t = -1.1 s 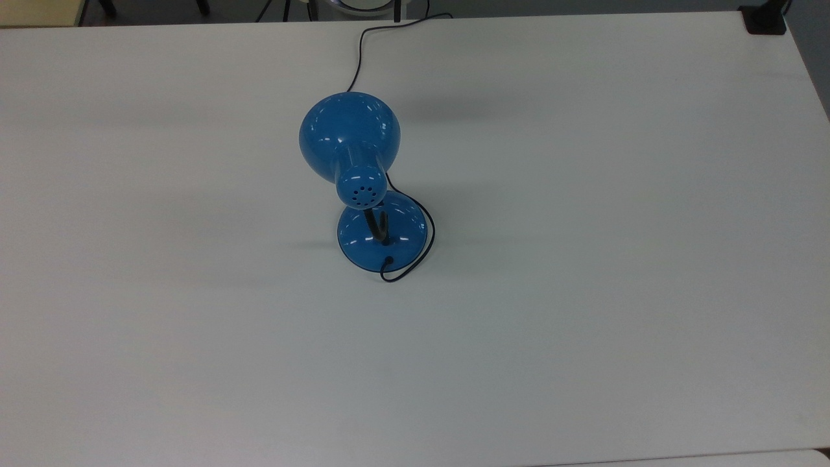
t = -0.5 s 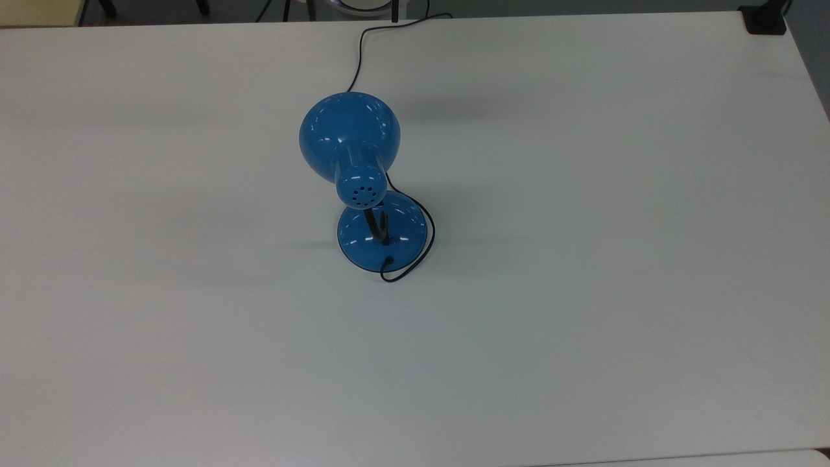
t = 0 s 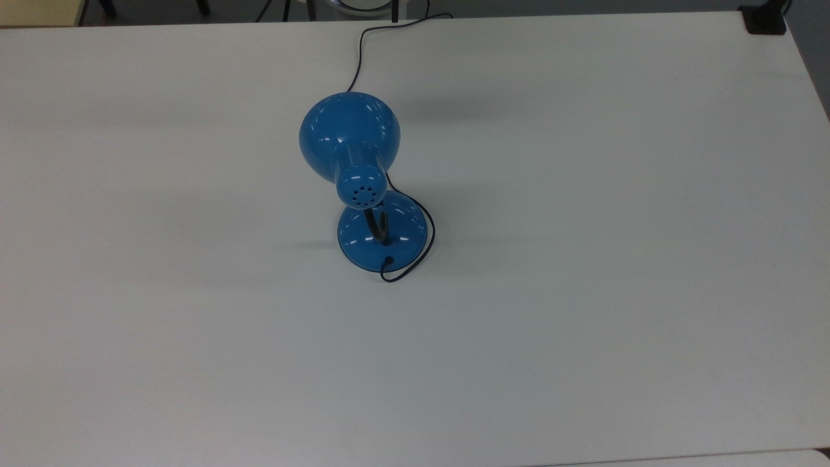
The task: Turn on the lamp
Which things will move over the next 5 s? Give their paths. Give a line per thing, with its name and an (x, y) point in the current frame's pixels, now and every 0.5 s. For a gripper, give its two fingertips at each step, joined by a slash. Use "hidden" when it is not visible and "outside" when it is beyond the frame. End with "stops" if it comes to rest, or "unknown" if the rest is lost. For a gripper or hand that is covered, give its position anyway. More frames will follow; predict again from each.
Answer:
black two-finger robot gripper: (313, 19)/(396, 22) (317, 22)/(391, 24) (331, 28)/(378, 29) (350, 33)/(359, 33) (355, 71)/(362, 71) (361, 114)/(368, 114) (367, 150)/(374, 150) (371, 182)/(377, 182) (375, 194)/(380, 194) (378, 203)/(383, 203) (379, 205)/(384, 205)

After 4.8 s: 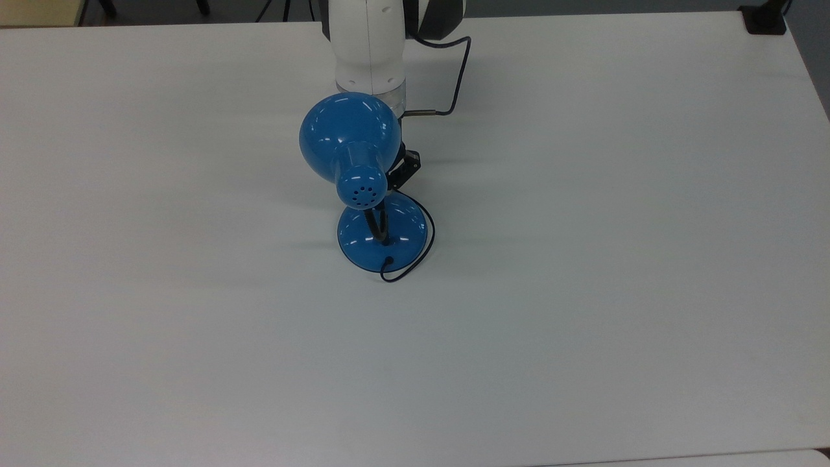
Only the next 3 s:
black two-finger robot gripper: (379, 204)/(384, 204) (379, 206)/(384, 206) (384, 178)/(390, 178) (387, 142)/(392, 142) (369, 80)/(382, 80) (331, 53)/(378, 53) (290, 39)/(372, 42)

